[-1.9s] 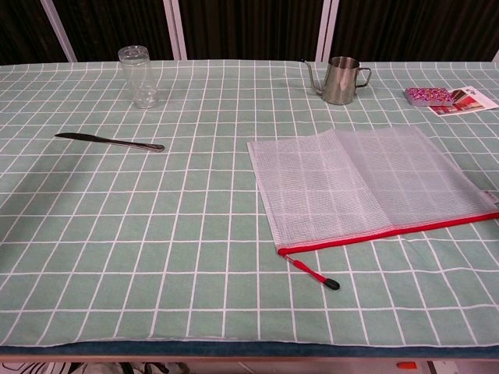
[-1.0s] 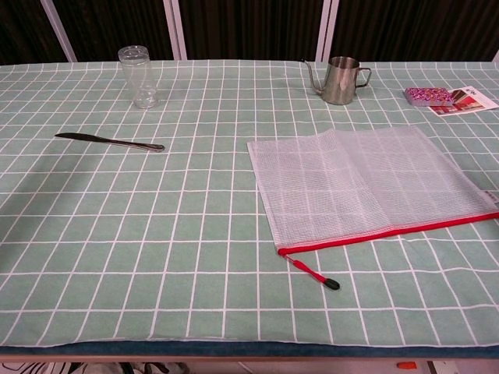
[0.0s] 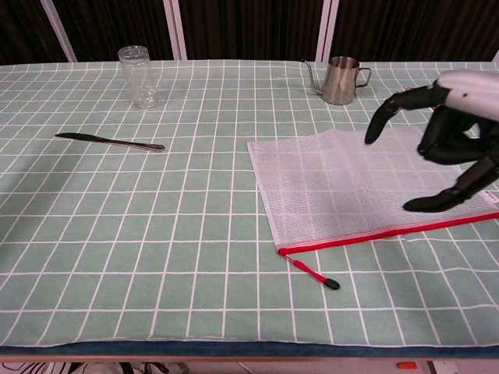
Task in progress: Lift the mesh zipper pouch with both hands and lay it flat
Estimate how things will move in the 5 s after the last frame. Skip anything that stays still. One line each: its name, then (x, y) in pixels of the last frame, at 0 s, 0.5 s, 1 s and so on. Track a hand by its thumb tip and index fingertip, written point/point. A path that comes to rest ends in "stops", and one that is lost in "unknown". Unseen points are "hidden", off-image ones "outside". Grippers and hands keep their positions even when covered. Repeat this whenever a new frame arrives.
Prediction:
white mesh pouch with red zipper: (361, 185) (361, 185) (361, 185) (361, 185) (361, 185) (361, 185) (361, 185) (362, 183) (357, 171) (321, 165) (306, 167)
left robot hand: outside outside outside outside outside outside outside outside outside (75, 69)/(82, 0) (149, 82)/(164, 28)
right robot hand: (405, 206)/(368, 141) (325, 253)/(314, 221) (309, 271)/(303, 245) (298, 274)/(294, 252) (302, 268)/(300, 256) (305, 268)/(305, 259) (305, 266)/(305, 257) (299, 229)/(299, 221) (258, 134)/(258, 125) (198, 62)/(199, 53) (182, 56)/(184, 47)

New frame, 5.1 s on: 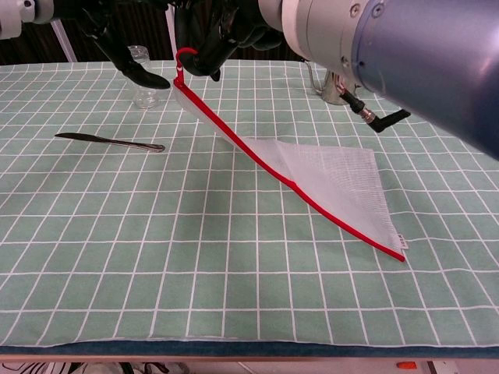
white mesh pouch with red zipper: (306, 168) (310, 165) (309, 168) (309, 169) (309, 170) (309, 170) (309, 171) (309, 172) (305, 163) (281, 127) (245, 93)
left robot hand: (168, 85)/(184, 35) (183, 91)/(195, 55) (166, 88)/(185, 56) (177, 95)/(191, 77) (180, 95)/(187, 81) (185, 96)/(185, 85) (188, 99)/(189, 88) (193, 101)/(193, 90) (195, 83)/(195, 72) (202, 31)/(201, 21) (208, 5)/(210, 4)
right robot hand: (182, 57)/(183, 48) (184, 57)/(188, 48) (188, 55)/(190, 46) (190, 55)/(192, 45) (195, 56)/(197, 47) (197, 56)/(200, 47) (197, 59)/(200, 49) (196, 60)/(199, 51) (203, 61)/(206, 52) (227, 61)/(230, 50) (252, 65)/(251, 51)

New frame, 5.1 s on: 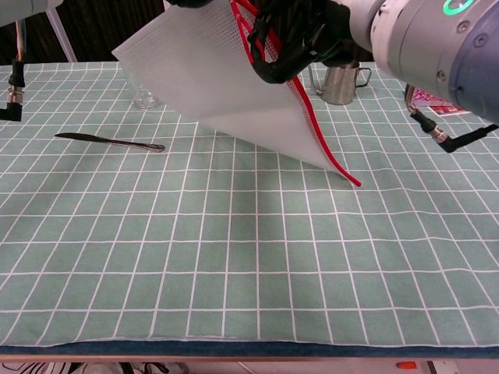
white mesh pouch with red zipper: (238, 86) (214, 79) (199, 76) (201, 58) (210, 53) (220, 40) (226, 36) (227, 32) (232, 26) (223, 56) (228, 158)
left robot hand: (209, 0)/(212, 0) outside outside outside outside outside outside outside outside outside (17, 9)/(23, 0)
right robot hand: (257, 65)/(255, 51) (267, 41)/(267, 28) (274, 29)/(271, 17) (285, 42)/(284, 28) (308, 45)/(304, 31) (350, 36)/(339, 21) (389, 15)/(378, 3) (416, 2)/(405, 0) outside (447, 23)/(429, 0) outside

